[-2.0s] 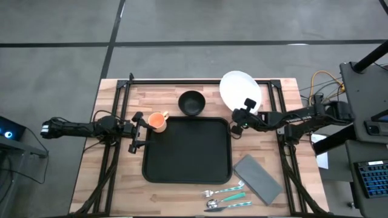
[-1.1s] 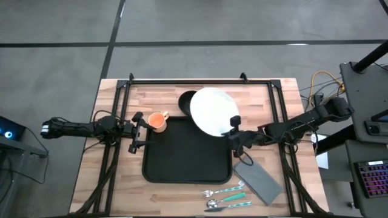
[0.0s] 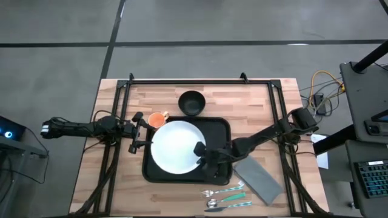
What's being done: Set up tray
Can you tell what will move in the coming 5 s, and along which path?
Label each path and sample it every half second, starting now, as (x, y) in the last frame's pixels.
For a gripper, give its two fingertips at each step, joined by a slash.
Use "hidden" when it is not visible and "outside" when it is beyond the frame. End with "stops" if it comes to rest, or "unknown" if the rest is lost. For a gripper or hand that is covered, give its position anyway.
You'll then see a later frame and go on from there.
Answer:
white plate: (178, 147) (173, 155) stops
robot's right gripper: (197, 163)/(197, 163) (192, 168)/(192, 168) (190, 168)/(190, 168) (190, 168)/(190, 168) (189, 168)/(188, 167) (189, 169)/(187, 167) (191, 169)/(187, 165) (197, 151)/(194, 147) (197, 132)/(194, 128) (197, 123)/(195, 118) (197, 117)/(195, 113)

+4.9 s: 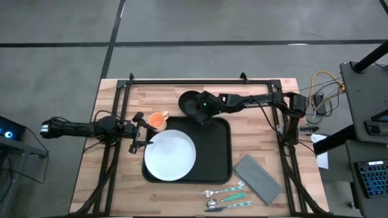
black bowl: (192, 104) (192, 102) (193, 100) (193, 103) (188, 120) (184, 137) (183, 141) (177, 144) (172, 151) (171, 152) (170, 154)
robot's right gripper: (196, 118)/(194, 114) (196, 116)/(195, 112) (196, 113)/(196, 113) (196, 114)/(196, 114) (194, 136)/(194, 136) (194, 152)/(193, 152) (195, 152)/(195, 152) (187, 155)/(187, 155) (183, 161)/(183, 161) (180, 162)/(180, 162) (180, 165)/(180, 164)

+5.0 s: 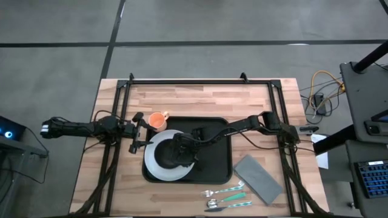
robot's right gripper: (180, 165)/(180, 164) (180, 165)/(179, 164) (178, 163)/(175, 160) (181, 162)/(178, 160) (181, 162)/(178, 159) (184, 161)/(181, 158) (195, 160)/(193, 157) (209, 164)/(207, 161) (207, 185)/(206, 182) (210, 185)/(209, 182) (222, 196)/(223, 192)

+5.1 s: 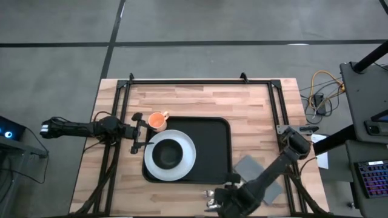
gray cloth napkin: (258, 179) (258, 179) (258, 179) (258, 179) (258, 178) (257, 176) (255, 173) (251, 170) (245, 162) (237, 150) (221, 145)
robot's right gripper: (224, 198)/(225, 195) (239, 201)/(240, 196) (247, 199)/(251, 190) (253, 194)/(257, 185) (256, 190)/(261, 183) (260, 187)/(260, 187) (257, 181)/(257, 180) (256, 176)/(256, 176) (253, 161)/(253, 161) (246, 146)/(246, 146) (227, 140)/(227, 140)

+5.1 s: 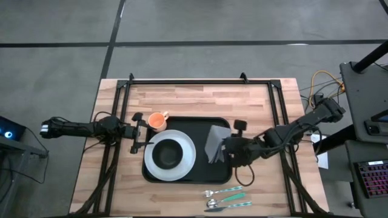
gray cloth napkin: (218, 144) (214, 139) (211, 134) (208, 139) (206, 150) (208, 146) (209, 147) (210, 147) (211, 146) (211, 147) (212, 154)
robot's right gripper: (222, 139)/(222, 139) (216, 132)/(216, 132) (216, 130)/(216, 130) (209, 138)/(209, 138) (208, 143)/(208, 143) (211, 139)/(211, 139) (215, 144)/(214, 140) (214, 151)/(212, 143) (212, 155)/(211, 147) (209, 161)/(208, 153) (213, 172)/(211, 164)

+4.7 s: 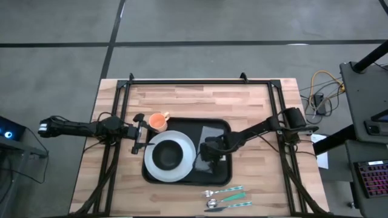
robot's right gripper: (210, 167)/(208, 159) (212, 171)/(211, 163) (211, 170)/(209, 162) (218, 187)/(216, 178) (220, 204)/(217, 195) (221, 206)/(219, 196) (222, 201)/(220, 191) (222, 196)/(221, 187) (224, 194)/(223, 185) stops

